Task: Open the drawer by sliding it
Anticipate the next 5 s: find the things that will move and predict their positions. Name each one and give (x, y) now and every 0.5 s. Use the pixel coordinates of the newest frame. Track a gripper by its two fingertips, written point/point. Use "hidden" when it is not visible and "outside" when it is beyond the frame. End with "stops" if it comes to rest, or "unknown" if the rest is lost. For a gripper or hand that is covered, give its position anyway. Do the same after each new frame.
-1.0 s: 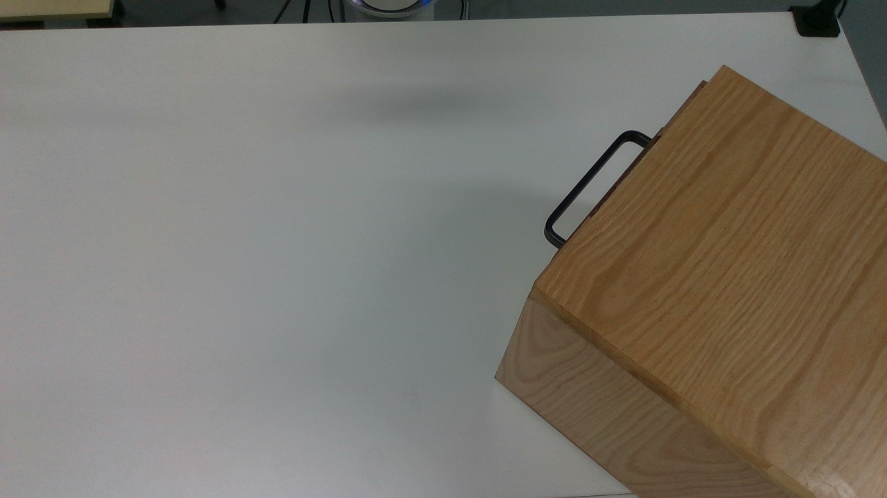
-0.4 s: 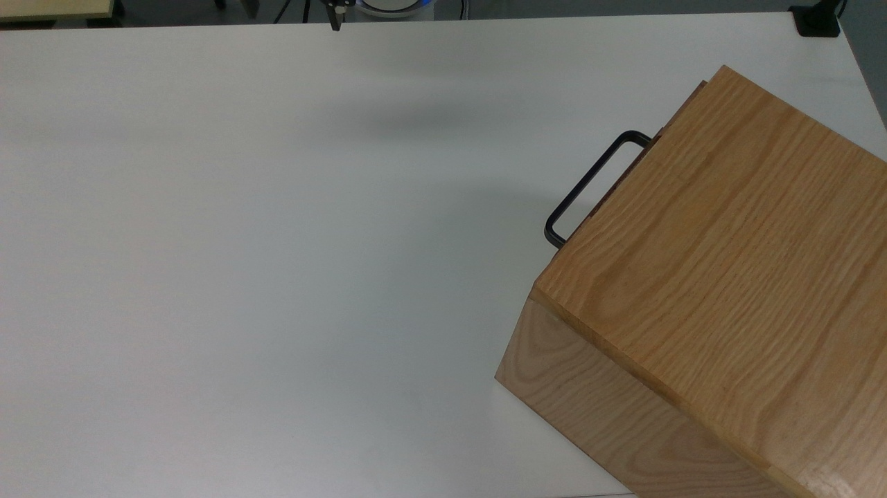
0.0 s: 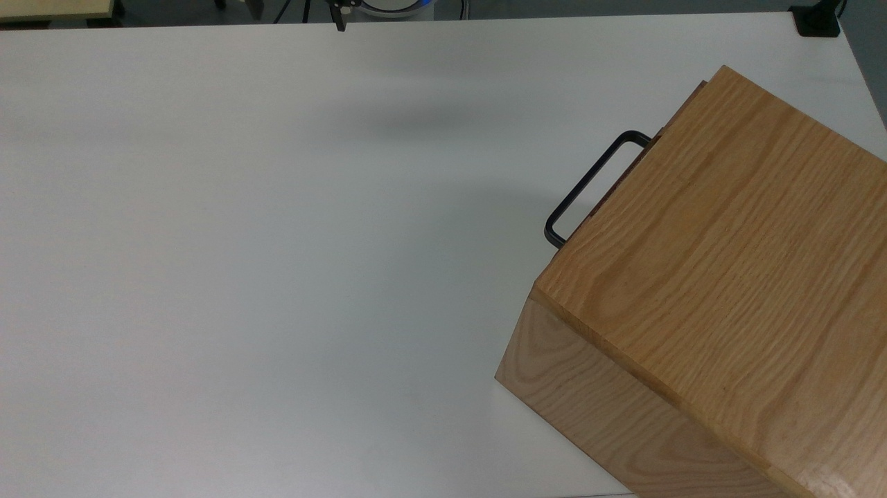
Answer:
wooden drawer with black handle: (726, 290) (726, 290) (726, 290) (726, 290) (726, 290) (726, 290) (726, 290) (726, 290) (726, 290) (715, 283) (697, 270)
gripper: (266, 17)/(342, 28) (278, 17)/(354, 26) (289, 18)/(366, 26) (288, 20)/(365, 27) (301, 39)/(377, 50) (418, 94)/(480, 104) (506, 156)/(553, 168) (541, 169)/(582, 178) (559, 168)/(595, 176) (569, 181)/(589, 186) (562, 177)/(571, 180)

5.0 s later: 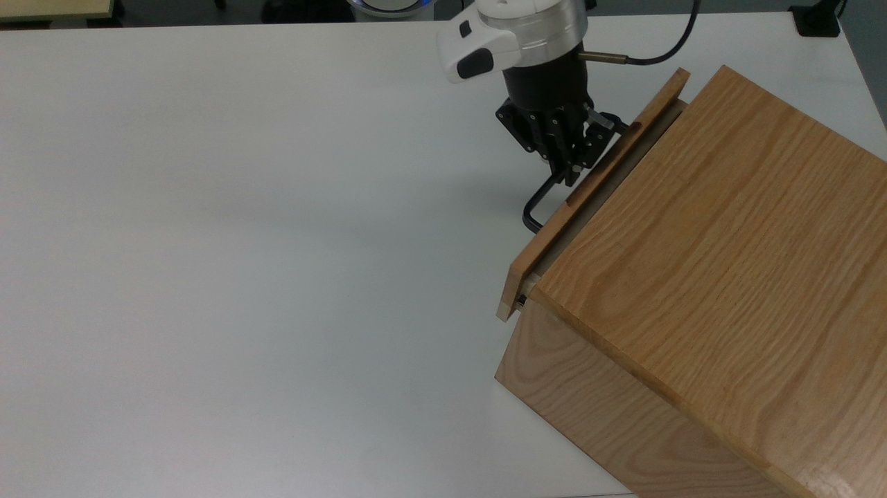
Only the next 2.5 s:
wooden drawer with black handle: (703, 274) (624, 222) (584, 196) stops
gripper: (565, 179)/(574, 181) (493, 130)/(502, 132) (458, 106)/(466, 109) (417, 68)/(473, 78) (291, 35)/(364, 43) (247, 38)/(323, 51)

